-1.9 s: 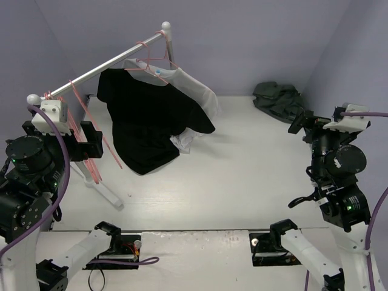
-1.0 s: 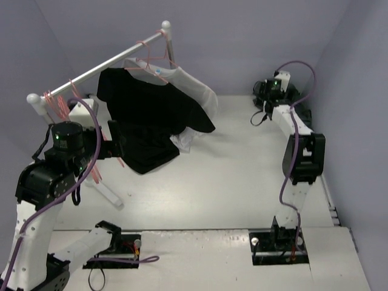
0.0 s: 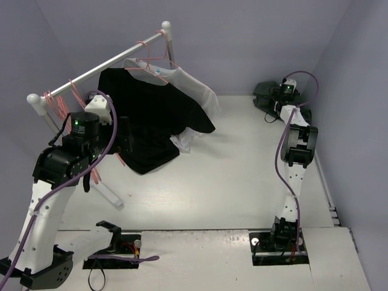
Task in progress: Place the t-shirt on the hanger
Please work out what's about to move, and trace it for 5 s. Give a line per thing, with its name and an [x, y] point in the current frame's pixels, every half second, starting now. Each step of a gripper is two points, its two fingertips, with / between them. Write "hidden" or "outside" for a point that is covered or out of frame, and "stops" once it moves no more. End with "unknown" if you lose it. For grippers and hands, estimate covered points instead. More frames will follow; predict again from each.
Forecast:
dark green t-shirt: [283, 105] [279, 107] [251, 131] [222, 156] [205, 171] [205, 171] [211, 160] [213, 153] [200, 174] [197, 178] [197, 178]
left gripper: [124, 118]/[91, 120] [125, 120]/[92, 122] [129, 123]/[96, 124] [132, 125]/[100, 125] [139, 128]/[107, 126] [135, 133]/[102, 131] [133, 133]/[99, 130] [132, 132]/[100, 128] [132, 140]/[99, 136] [151, 159]/[125, 155] [182, 189]/[165, 183]
right gripper: [274, 98]/[279, 99] [271, 106]/[275, 107] [254, 122]/[265, 123] [238, 138]/[256, 138] [238, 138]/[256, 138] [236, 139]/[246, 140] [239, 115]/[243, 116] [226, 105]/[231, 110] [178, 164]/[188, 177] [191, 164]/[199, 178] [209, 167]/[214, 182]

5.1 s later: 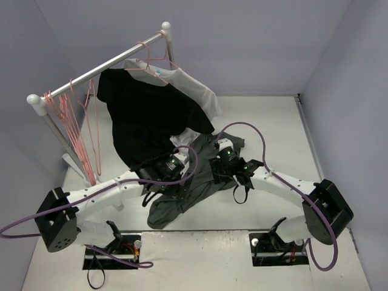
left gripper: [188, 195]/[173, 189] [187, 196]/[175, 191] [185, 196]/[176, 191] [185, 194]/[180, 191] [189, 189]/[186, 187] [190, 186]/[187, 184] [186, 183]/[183, 181] [177, 177]/[174, 175] [173, 175]/[170, 173] [171, 172]/[168, 170] [170, 171]/[167, 170]
right gripper: [213, 168]/[218, 182] [211, 165]/[216, 177] [209, 160]/[215, 169] [207, 155]/[211, 160] [206, 152]/[209, 154] [207, 152]/[210, 155] [211, 153]/[215, 159] [220, 156]/[222, 170] [215, 158]/[218, 174] [199, 162]/[209, 180] [200, 164]/[210, 180]

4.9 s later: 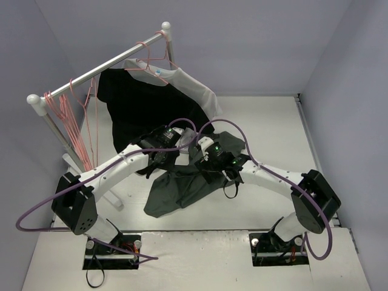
dark green t-shirt: [195, 175] [196, 174] [196, 174] [198, 167] [199, 168] [198, 171] stops
pink hanger: [90, 121] [90, 121] [90, 121] [90, 121] [90, 121] [90, 121] [90, 121] [90, 121] [93, 120] [94, 118] [98, 113]
left gripper: [170, 171]/[167, 170] [170, 171]/[167, 170] [170, 172]/[167, 170] [168, 160]/[165, 159] [164, 165]/[160, 164] [160, 156]/[145, 153] [128, 120]/[92, 120] [107, 105]/[73, 106] [102, 107]/[84, 107] [93, 107]/[89, 107] [93, 102]/[89, 102]
right gripper: [198, 165]/[209, 182] [205, 161]/[213, 172] [213, 158]/[217, 162] [219, 132]/[221, 135] [216, 138]/[219, 141] [210, 150]/[213, 152] [208, 150]/[211, 153] [209, 151]/[212, 153] stops

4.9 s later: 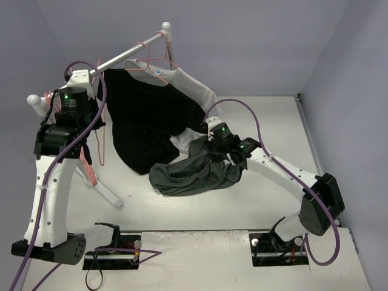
dark green t-shirt: [198, 172] [198, 172] [198, 171] [198, 171] [198, 171] [198, 170] [199, 170] [202, 166] [202, 166] [213, 163] [218, 162]
pink hanger: [97, 110] [103, 126] [123, 146] [148, 161] [165, 169] [171, 166] [175, 164] [181, 154] [184, 154] [192, 150] [191, 151]
left gripper: [92, 98]/[88, 98] [99, 118]/[95, 118] [115, 141]/[112, 139] [138, 157]/[135, 155] [158, 167]/[155, 164] [164, 164]/[162, 161] [169, 162]/[167, 160] [173, 156]/[172, 153] [178, 156]/[176, 153] [189, 156]/[187, 153] [190, 158]/[188, 155]
right gripper: [211, 152]/[214, 155] [211, 152]/[214, 154] [213, 150]/[216, 152] [215, 148]/[218, 150] [215, 147]/[218, 150] [215, 146]/[218, 148] [213, 141]/[216, 144] [213, 132]/[216, 135] [212, 132]/[215, 135] [216, 130]/[219, 133] [223, 127]/[226, 130]

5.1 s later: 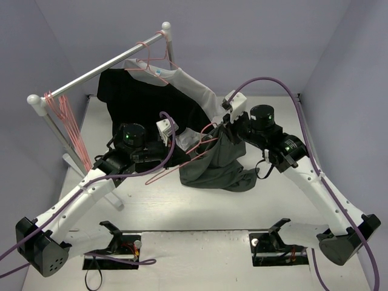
dark green t-shirt: [218, 162] [218, 162] [220, 159] [222, 157] [223, 158] [224, 161] [225, 164] stops
pink hanger: [190, 152] [195, 147] [198, 141] [201, 138] [201, 138] [203, 138] [205, 137] stops
left gripper: [190, 158]/[188, 155] [195, 152]/[193, 149] [199, 146]/[197, 143] [202, 142]/[201, 139] stops
right gripper: [224, 127]/[227, 130] [219, 127]/[222, 130] [221, 124]/[224, 127] [217, 121]/[220, 124] [217, 123]/[221, 129] [216, 126]/[228, 138] [236, 126]/[243, 142] [240, 132]/[244, 150] [238, 132]/[241, 146] [239, 130]/[242, 142] [241, 132]/[243, 135]

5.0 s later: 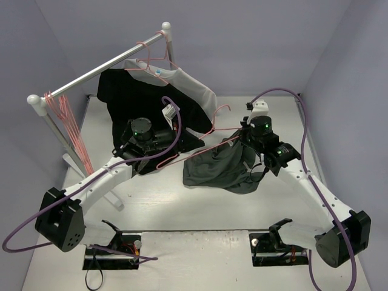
dark green t-shirt: [226, 166] [227, 151] [238, 138] [234, 143] [234, 145] [235, 145] [233, 149] [232, 151] [236, 155] [239, 154] [240, 154]
pink hanger: [207, 137] [213, 114] [219, 108] [218, 115] [218, 118] [217, 118] [217, 122] [217, 124] [217, 128] [225, 125] [229, 123]
left gripper: [205, 144]/[203, 141] [212, 120]/[210, 117] [214, 115]/[212, 112] [213, 122]/[212, 119] [214, 126]/[212, 122] [214, 126]/[212, 123] [212, 129]/[210, 126] [211, 131]/[209, 128] [213, 130]/[207, 118] [204, 139]/[195, 125] [201, 146]/[190, 133]
right gripper: [241, 132]/[243, 135] [233, 104]/[236, 108] [224, 100]/[228, 104] [215, 112]/[221, 118] [225, 113]/[234, 133] [240, 112]/[245, 135] [233, 115]/[240, 134] [227, 116]/[237, 132] [225, 120]/[230, 126] [230, 118]/[234, 122] [232, 117]/[236, 121]

